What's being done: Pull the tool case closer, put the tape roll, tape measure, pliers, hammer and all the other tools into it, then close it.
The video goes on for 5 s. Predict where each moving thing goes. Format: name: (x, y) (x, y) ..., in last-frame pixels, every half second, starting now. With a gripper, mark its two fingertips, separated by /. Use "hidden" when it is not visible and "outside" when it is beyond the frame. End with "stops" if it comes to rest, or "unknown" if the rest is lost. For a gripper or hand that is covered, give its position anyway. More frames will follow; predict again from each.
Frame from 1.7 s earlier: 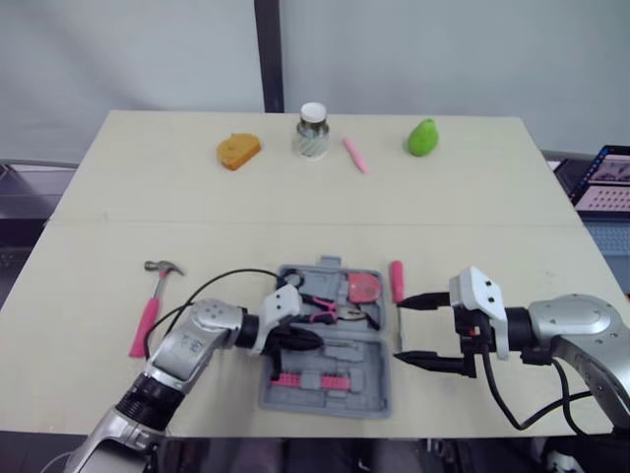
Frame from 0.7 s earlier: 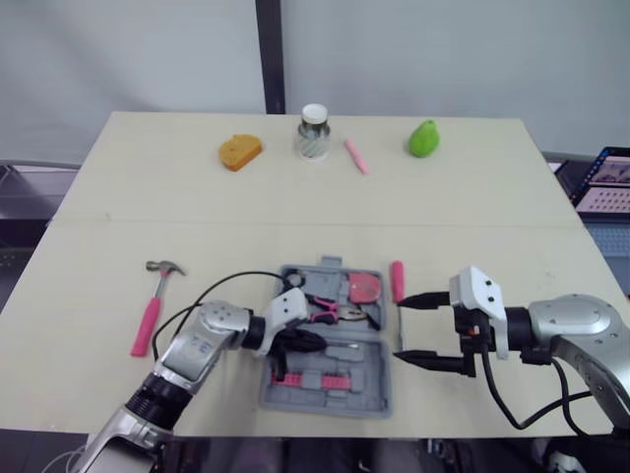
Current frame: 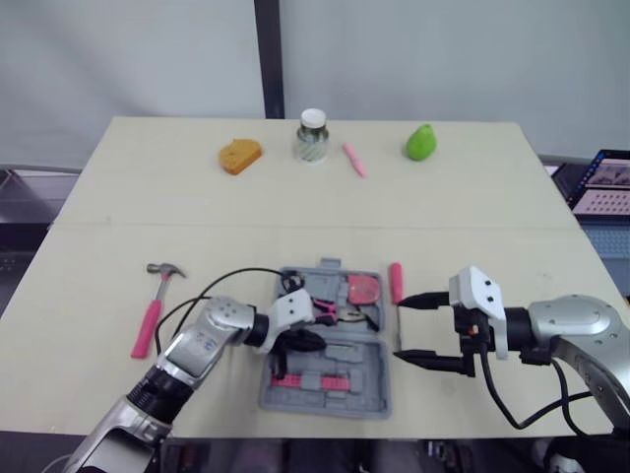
pink-handled hammer: (155, 309) (150, 312) (141, 319) (143, 318) (141, 319) (142, 319) (142, 319) (138, 322) (140, 321) (142, 319) (176, 316)
pink-handled screwdriver: (399, 305) (395, 305) (388, 305) stops
clear tester screwdriver: (317, 345) (313, 347) (308, 348) stops
left gripper: (325, 342)/(326, 346) (310, 344)/(312, 349) (160, 279)/(184, 298) (60, 318)/(104, 329) (67, 313)/(112, 319) (113, 300)/(155, 303) (142, 291)/(176, 291) (144, 289)/(165, 288) (149, 288)/(162, 287) (154, 286)/(162, 285) (196, 294)/(201, 296)
right gripper: (396, 304)/(393, 353) (404, 290)/(398, 338) (486, 289)/(465, 313) (511, 283)/(483, 302) (484, 272)/(461, 297) (401, 257)/(391, 298) (352, 249)/(350, 299) (355, 249)/(351, 299) (355, 249)/(351, 298) (355, 249)/(351, 298) (365, 265)/(361, 314)

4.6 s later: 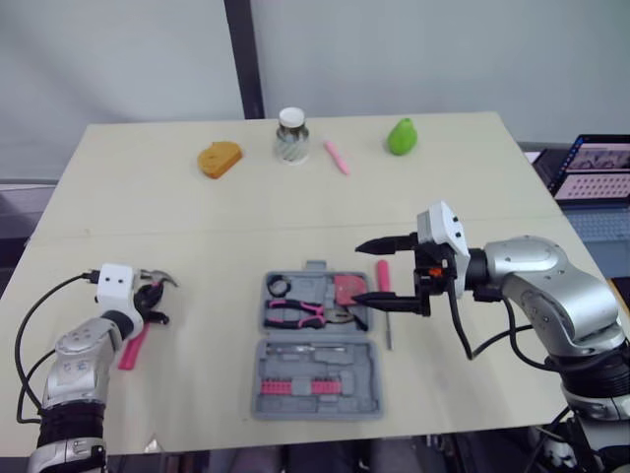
pink-handled hammer: (143, 318) (184, 315) (225, 312) (262, 313) (284, 330) (306, 348) (324, 362) stops
pink-handled screwdriver: (386, 305) (388, 304) (389, 303) (391, 303) (394, 303) stops
left gripper: (155, 286)/(162, 285) (206, 296)/(211, 299) (257, 306)/(259, 312) (303, 317)/(303, 326) (324, 333)/(324, 341) (345, 348)/(345, 356) (362, 361)/(362, 368) (362, 363)/(362, 370) (364, 364)/(364, 371) (366, 360)/(367, 378) (366, 342)/(369, 383)
right gripper: (355, 249)/(351, 298) (367, 268)/(364, 318) (379, 287)/(376, 338) (389, 303)/(386, 355) (392, 306)/(389, 358) (395, 308)/(391, 360) (401, 312)/(397, 363) (420, 320)/(416, 371) (428, 325)/(426, 375) stops

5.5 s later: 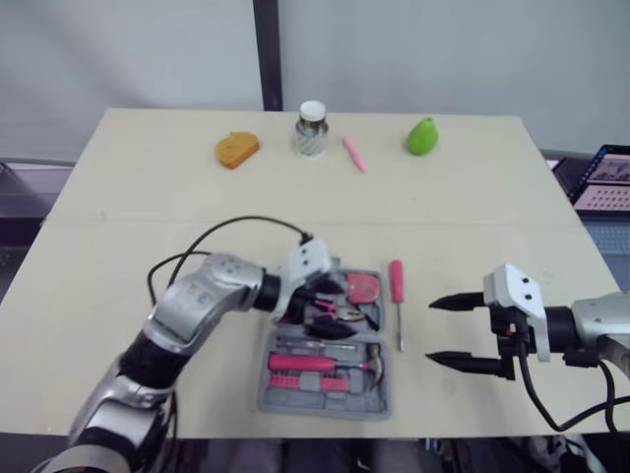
left gripper: (345, 289)/(356, 331) (330, 359)/(332, 364) (329, 363)/(330, 368) (331, 366)/(332, 371) (333, 367)/(334, 372) (336, 368)/(337, 372) (263, 307)/(267, 315) (150, 315)/(177, 331) (168, 301)/(196, 328) (237, 288)/(258, 325) (298, 285)/(313, 329)
right gripper: (429, 305)/(425, 355) (426, 303)/(422, 351) (426, 308)/(422, 356) (426, 308)/(422, 357) (426, 307)/(422, 357) (426, 307)/(421, 355) (458, 296)/(443, 331) (497, 290)/(471, 313) (485, 290)/(452, 305) (453, 287)/(420, 301) (423, 283)/(394, 295)

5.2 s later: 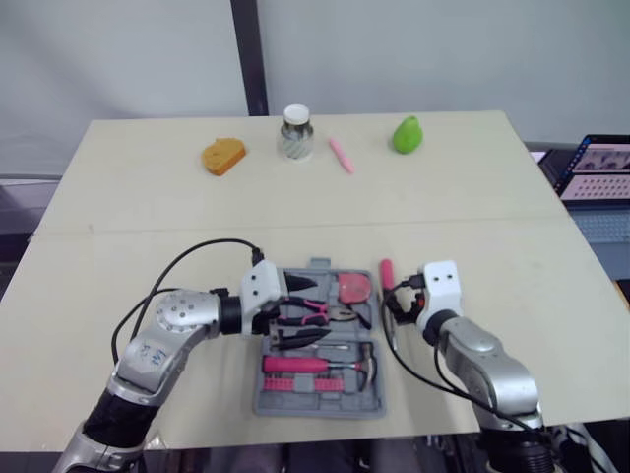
grey tool case: (319, 343) (318, 343) (316, 344) (314, 344) (312, 344) (312, 344) (312, 344) (312, 344) (310, 336) stops
pink-handled hammer: (319, 366) (318, 366) (316, 366) (313, 366) (311, 367) (311, 367) (311, 367) (311, 367) (309, 359) stops
pink-handled screwdriver: (390, 305) (390, 302) (396, 298) (368, 311) (339, 335) (311, 391) (309, 399) (311, 402) (306, 395) stops
clear tester screwdriver: (308, 347) (308, 347) (306, 347) (303, 347) (301, 348) (301, 348) (301, 348) (301, 348) (300, 339) stops
left gripper: (318, 284)/(332, 331) (318, 279)/(333, 325) (320, 276)/(335, 321) (259, 331)/(273, 384) (208, 378)/(221, 438) (195, 393)/(209, 456) (197, 389)/(210, 453) (195, 387)/(209, 449) (198, 387)/(212, 449) (202, 384)/(216, 444) (204, 380)/(218, 440)
right gripper: (413, 281)/(385, 293) (406, 282)/(382, 293) (397, 290)/(389, 292) (365, 304)/(358, 312) (332, 330)/(327, 341) (300, 387)/(299, 395) (297, 395)/(296, 403) (298, 398)/(297, 406) (293, 382)/(288, 425) (289, 380)/(285, 401) (287, 386)/(285, 391)

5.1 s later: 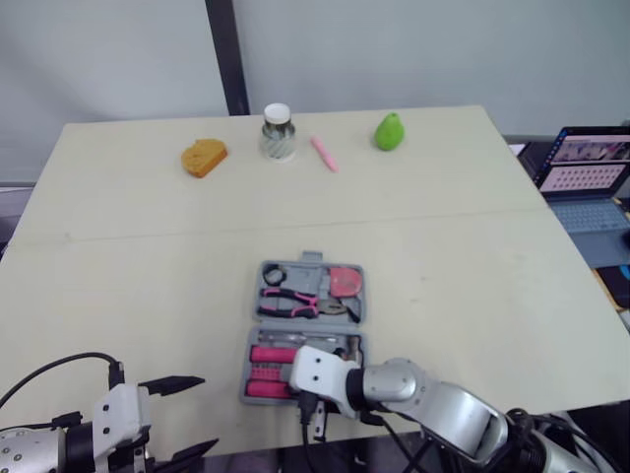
grey tool case: (307, 336) (307, 336) (308, 337) (309, 338) (306, 339) (306, 338) (305, 350) (299, 363) stops
pink-handled hammer: (306, 358) (306, 358) (307, 359) (308, 359) (305, 360) (305, 360) (303, 372) (298, 386) stops
pink-handled screwdriver: (303, 393) (303, 393) (304, 394) (306, 394) (303, 395) (304, 394) (307, 408) (303, 425) (300, 431) stops
clear tester screwdriver: (297, 338) (297, 338) (299, 339) (300, 340) (297, 341) (297, 340) (294, 354) (288, 369) (285, 372) stops
left gripper: (205, 379)/(219, 440) (206, 378)/(219, 438) (209, 365)/(224, 419) (213, 351)/(229, 401) (217, 315)/(228, 336) (240, 318)/(244, 324) (250, 341)/(252, 344) (245, 356)/(248, 359) (225, 359)/(228, 362) (233, 398)/(235, 402) (248, 424)/(250, 428)
right gripper: (287, 387)/(285, 392) (287, 387)/(285, 392) (303, 362)/(301, 366) (318, 336)/(316, 340) (376, 325)/(373, 329) (373, 327)/(370, 329) (357, 332)/(354, 335) (350, 343)/(347, 346) (370, 333)/(367, 339) (358, 315)/(352, 318) (335, 308)/(327, 308)

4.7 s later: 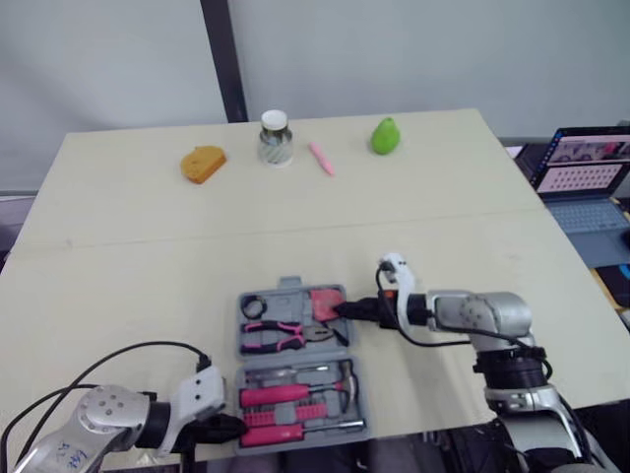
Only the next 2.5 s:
grey tool case: (296, 367) (295, 366) (291, 366) (288, 373) (292, 395) (295, 400)
left gripper: (245, 425)/(247, 430) (250, 423)/(252, 428) (246, 413)/(248, 418) (207, 392)/(209, 396) (202, 373)/(205, 377) (163, 336)/(181, 355)
right gripper: (340, 309)/(333, 308) (332, 306)/(323, 307) (339, 291)/(323, 310) (337, 295)/(326, 323) (336, 341)/(342, 378) (429, 308)/(417, 338)

